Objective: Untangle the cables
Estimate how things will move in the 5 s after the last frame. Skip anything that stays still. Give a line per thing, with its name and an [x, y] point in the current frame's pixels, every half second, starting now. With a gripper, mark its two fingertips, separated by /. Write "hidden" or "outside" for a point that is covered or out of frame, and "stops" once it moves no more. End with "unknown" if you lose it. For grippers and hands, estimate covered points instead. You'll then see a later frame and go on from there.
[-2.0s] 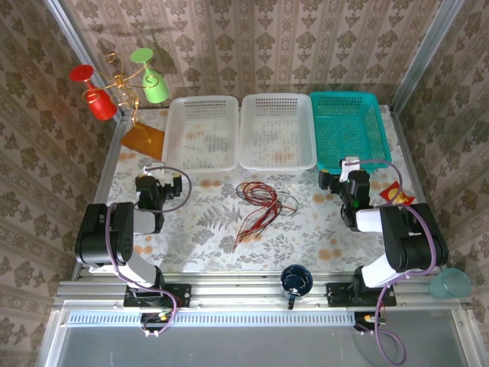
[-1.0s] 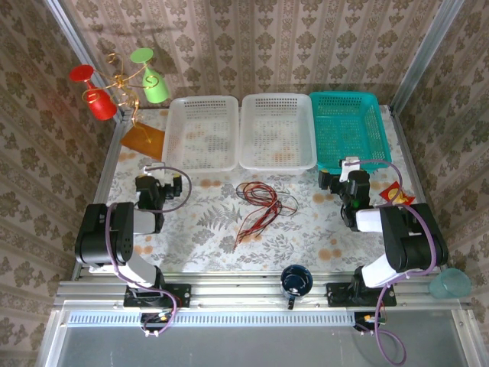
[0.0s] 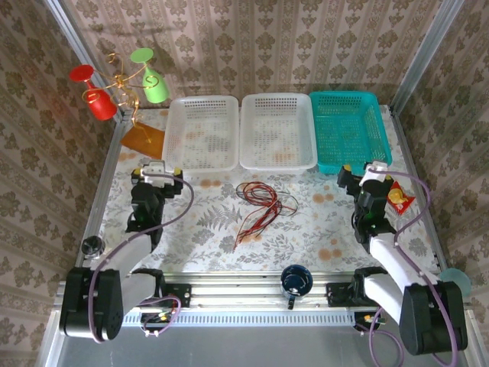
red cable: [261, 209] [261, 209] [261, 209] [261, 209] [261, 209] [261, 209] [259, 206] [262, 187] [262, 167] [263, 152] [262, 148]
white cable: [269, 202] hidden hidden hidden hidden hidden hidden [267, 199] [266, 181] [264, 163] [264, 162]
black cable: [286, 202] hidden hidden hidden hidden hidden hidden [285, 196] [288, 190] [293, 189] [293, 189]
white cable: [286, 203] hidden hidden hidden hidden hidden hidden [286, 198] [290, 193] [294, 191] [294, 191]
robot's left gripper: [145, 168]/[175, 168] [182, 182]/[208, 185] [190, 206]/[214, 205] [190, 209]/[212, 206] [190, 211]/[212, 207] [190, 211]/[212, 208] [191, 206]/[212, 204] [191, 179]/[212, 182] [195, 184]/[216, 186] [215, 181]/[236, 194] [232, 163]/[251, 184]
robot's right gripper: [350, 166]/[379, 173] [313, 188]/[339, 200] [250, 210]/[261, 218] [237, 213]/[242, 218] [239, 216]/[246, 222] [242, 219]/[248, 223] [241, 208]/[242, 208] [245, 160]/[245, 160] [249, 137]/[250, 138] [253, 119]/[253, 119] [253, 115]/[253, 116]

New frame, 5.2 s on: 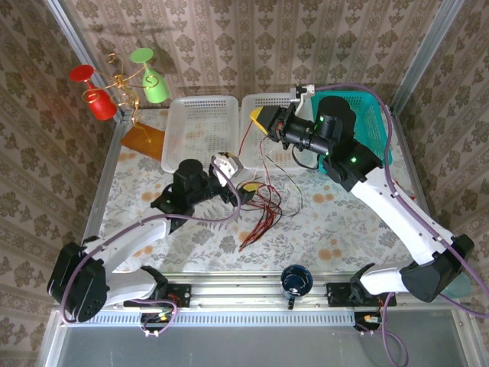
red cable: [262, 146] [271, 143] [279, 141] [293, 135] [315, 125] [339, 130] [364, 136] [380, 125] [390, 103] [372, 113] [352, 130]
white cable: [264, 161] [265, 160] [265, 159] [252, 153] [218, 141] [206, 156] [193, 172] [199, 180] [216, 182] [219, 182] [220, 182]
robot's left gripper: [239, 160]/[256, 184] [256, 161]/[269, 181] [273, 167]/[274, 167] [243, 154]/[244, 155] [184, 148]/[184, 149] [139, 156]/[139, 156] [149, 158]/[150, 158] [186, 170]/[186, 170] [190, 171]/[191, 171] [196, 172]/[196, 173] [198, 174]/[199, 174]
robot's right gripper: [252, 114]/[253, 115] [257, 112]/[257, 113] [262, 109]/[263, 110] [308, 102]/[309, 102] [347, 117]/[347, 117] [371, 127]/[371, 127] [375, 131]/[375, 132] [396, 75]/[396, 75] [399, 46]/[399, 47] [371, 67]/[371, 67] [346, 134]/[346, 134]

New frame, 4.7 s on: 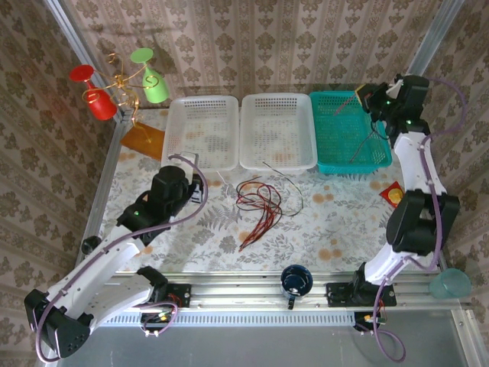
red cable: [362, 122] [345, 135] stops
white cable: [219, 182] [221, 182] [220, 154] [242, 109] [274, 84] [294, 112] [294, 140] [292, 141] [290, 142] [290, 142] hidden
robot's left gripper: [197, 173]/[197, 173] [197, 174]/[197, 174] [186, 152]/[187, 152] [208, 111]/[209, 111] [249, 44]/[250, 44] [266, 100]/[266, 100] [263, 145]/[271, 147] [263, 121]/[279, 124] [238, 133]/[256, 136] [218, 169]/[235, 169] [228, 178]/[245, 178]
robot's right gripper: [358, 90]/[358, 90] [338, 150]/[338, 150] [336, 144]/[346, 153] [337, 139]/[353, 154] [333, 151]/[349, 167] [336, 150]/[351, 166] [336, 153]/[352, 169] [328, 157]/[346, 171] [293, 168]/[313, 168] [272, 175]/[283, 166] [269, 175]/[274, 168]

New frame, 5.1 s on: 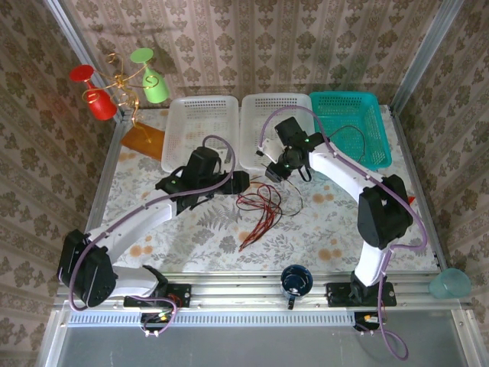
black cable: [293, 190] [293, 190] [293, 190] [293, 190] [290, 184] [280, 175] stops
white cable: [294, 191] [294, 191] [294, 191] [294, 191] [292, 187] [281, 179] stops
robot's left gripper: [230, 179]/[247, 179] [236, 180]/[252, 180] [235, 181]/[251, 181] [234, 180]/[250, 180] [249, 166]/[261, 171] [266, 158]/[275, 170] [278, 157]/[278, 157] stops
robot's right gripper: [269, 175]/[275, 168] [265, 172]/[271, 164] [267, 167]/[267, 167] [269, 164]/[269, 163] [281, 150]/[281, 149] [274, 137]/[275, 136] [272, 138]/[273, 138] [277, 146]/[281, 140] [269, 147]/[271, 144] [270, 145]/[272, 141] [272, 144]/[274, 139]

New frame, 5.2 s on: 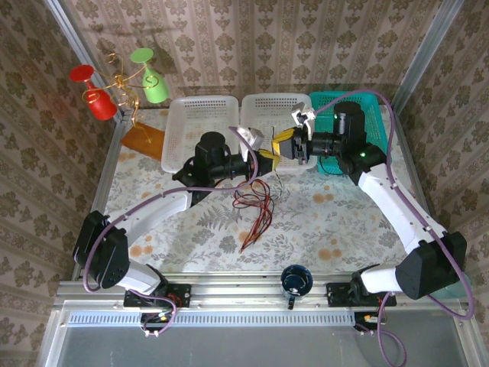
black cable: [278, 174] [278, 174] [277, 174] [276, 172] [274, 171] [274, 172] [274, 172] [274, 172] [273, 172] [270, 168] [276, 170]
robot's left gripper: [278, 159]/[279, 159] [278, 159]/[279, 159] [278, 160]/[279, 160] [276, 158]/[276, 158] [275, 156]/[275, 156] [275, 156]/[276, 157] [275, 157]/[275, 157] [275, 158]/[275, 158] [273, 157]/[273, 157] [265, 148]/[266, 150] [263, 142]/[268, 148]

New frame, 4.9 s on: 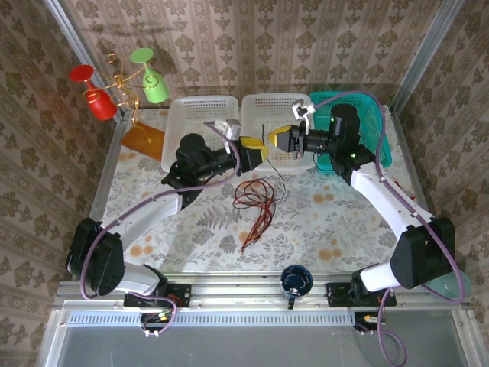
black cable: [276, 170] [278, 171] [277, 169] [273, 165] [269, 171] [268, 176] [263, 184] [261, 184] [261, 184] [269, 160] [278, 139]
white cable: [279, 174] [281, 175] [280, 173] [276, 169] [273, 174] [271, 179] [266, 186] [264, 187] [264, 186] [274, 159] [299, 154]
robot's left gripper: [263, 143]/[268, 149] [262, 135]/[266, 139] [266, 133]/[266, 133] [256, 131]/[256, 131] [252, 130]/[253, 130] [259, 138]/[259, 139] [252, 155]/[252, 155] [252, 157]/[252, 158] [252, 156]/[252, 156] [246, 139]/[246, 139] [225, 124]/[225, 124]
robot's right gripper: [269, 136]/[270, 136] [269, 138]/[269, 138] [269, 140]/[269, 140] [294, 135]/[294, 135] [308, 121]/[312, 121] [281, 128]/[285, 132] [265, 138]/[269, 145] [246, 147]/[251, 156] [241, 154]/[241, 154] [279, 126]/[279, 126] [312, 111]/[312, 112]

